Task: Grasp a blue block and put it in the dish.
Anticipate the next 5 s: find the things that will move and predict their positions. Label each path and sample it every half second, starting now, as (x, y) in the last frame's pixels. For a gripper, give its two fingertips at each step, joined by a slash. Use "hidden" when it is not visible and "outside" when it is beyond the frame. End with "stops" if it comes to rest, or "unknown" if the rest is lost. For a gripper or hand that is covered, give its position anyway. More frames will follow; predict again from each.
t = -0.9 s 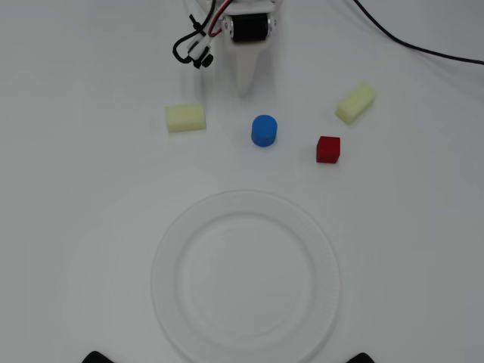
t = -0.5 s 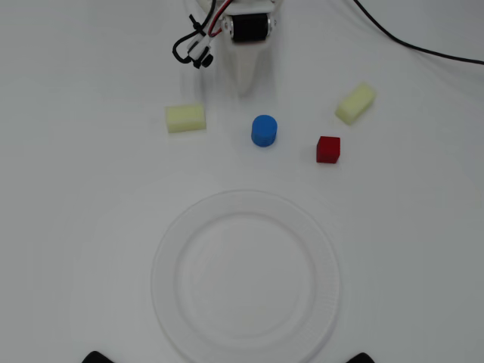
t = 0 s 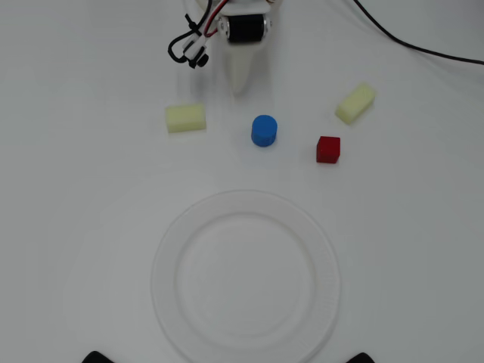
blue cylindrical block: (264, 131) (264, 131) (264, 131) (264, 131) (263, 130) (262, 129) (253, 135) (242, 141) (231, 148) (235, 175) (243, 207)
gripper: (233, 76)/(233, 76) (237, 60)/(241, 74) (262, 84)/(286, 133) (254, 101)/(275, 150) (257, 103)/(274, 141) (262, 107)/(278, 135) (257, 113)/(271, 142) (254, 121)/(258, 130) (228, 142)/(233, 145) (231, 210)/(235, 216) (243, 215)/(248, 222)

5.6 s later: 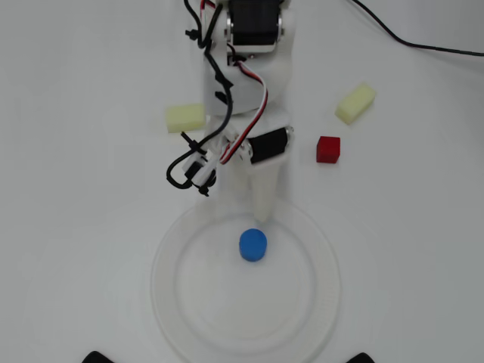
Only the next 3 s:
gripper: (245, 195)/(261, 215) (237, 131)/(261, 150) (219, 71)/(237, 82) (225, 69)/(226, 94) (242, 74)/(245, 101) (244, 73)/(245, 74) (245, 74)/(245, 74)

